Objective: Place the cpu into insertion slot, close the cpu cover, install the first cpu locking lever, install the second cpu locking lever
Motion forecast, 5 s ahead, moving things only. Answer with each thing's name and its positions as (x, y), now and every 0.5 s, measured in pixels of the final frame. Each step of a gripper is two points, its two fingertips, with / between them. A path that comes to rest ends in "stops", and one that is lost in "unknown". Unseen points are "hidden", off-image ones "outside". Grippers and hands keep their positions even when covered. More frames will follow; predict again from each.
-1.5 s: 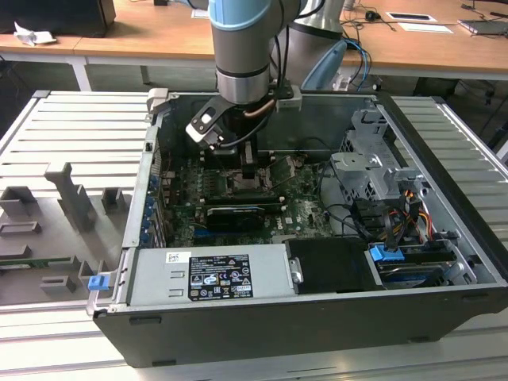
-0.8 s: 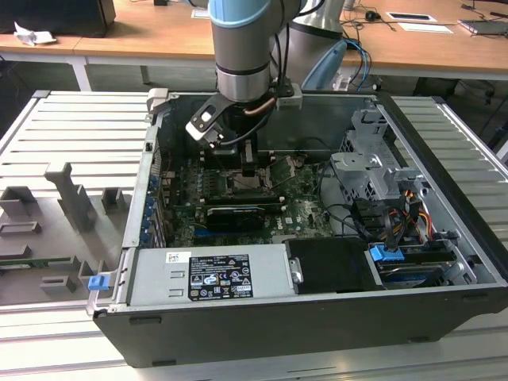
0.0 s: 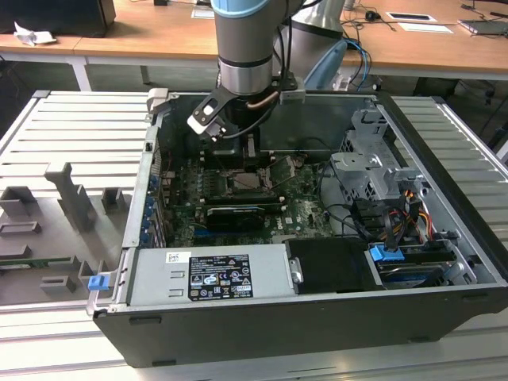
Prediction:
gripper: (250, 174)/(250, 174) (254, 174)/(254, 174) (256, 173)/(256, 173) (261, 170)/(261, 170) (262, 165)/(262, 165) (265, 165)/(265, 165) (267, 165)/(267, 165) (269, 164)/(269, 163) (273, 163)/(273, 162) (278, 162)/(278, 162) (280, 162)/(280, 162)

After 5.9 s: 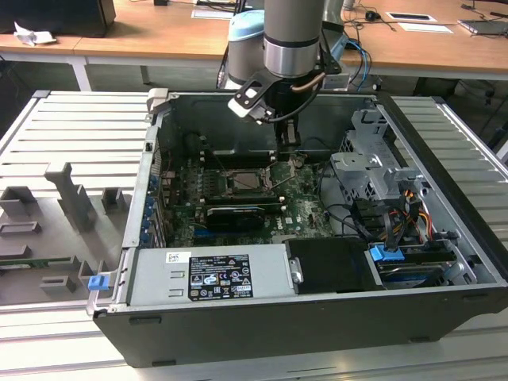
gripper: (283, 162)/(283, 162) (284, 162)/(284, 162) (285, 162)/(285, 162) (286, 162)/(286, 162) (287, 162)/(287, 162) (290, 162)/(290, 162) (294, 163)/(294, 163) (297, 164)/(297, 163) (300, 164)/(300, 164) stops

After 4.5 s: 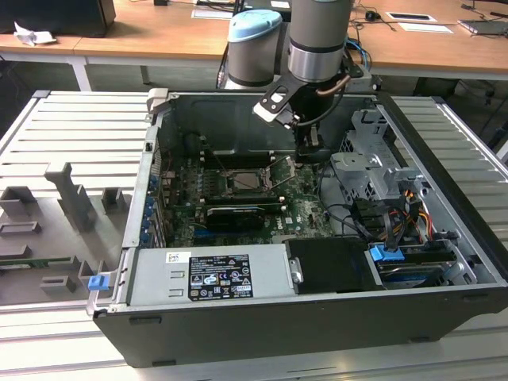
gripper: (301, 164)/(301, 164) (302, 164)/(302, 164) (303, 165)/(303, 165) (302, 167)/(302, 167) (300, 167)/(300, 167) (298, 166)/(298, 166) (293, 167)/(293, 166) (292, 167)/(292, 166) (291, 167)/(291, 166) (287, 167)/(287, 167) (284, 167)/(284, 167)

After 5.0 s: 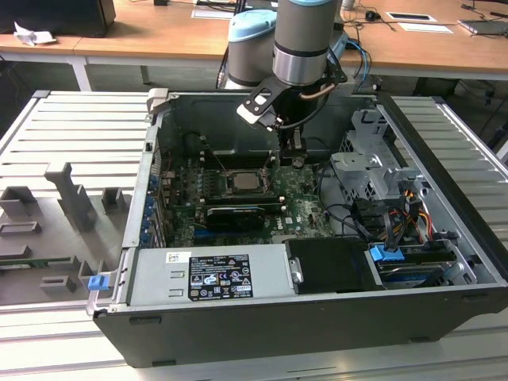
metal CPU socket cover: (271, 168) (268, 167) (267, 167) (266, 167) (261, 171) (257, 175) (252, 178) (248, 182) stops
gripper: (284, 167)/(284, 167) (281, 167)/(281, 167) (278, 167)/(278, 167) (274, 167)/(274, 167) (269, 169)/(269, 169) (266, 172)/(266, 172) (258, 173)/(258, 173) (252, 174)/(252, 174) (248, 174)/(248, 174) stops

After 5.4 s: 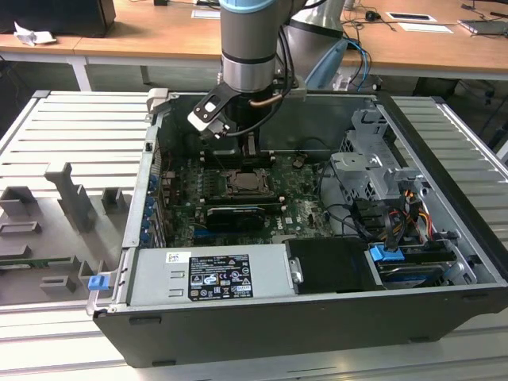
gripper: (246, 172)/(246, 172) (247, 171)/(247, 171) (247, 169)/(247, 169) (247, 164)/(247, 164) (247, 159)/(247, 159) stops

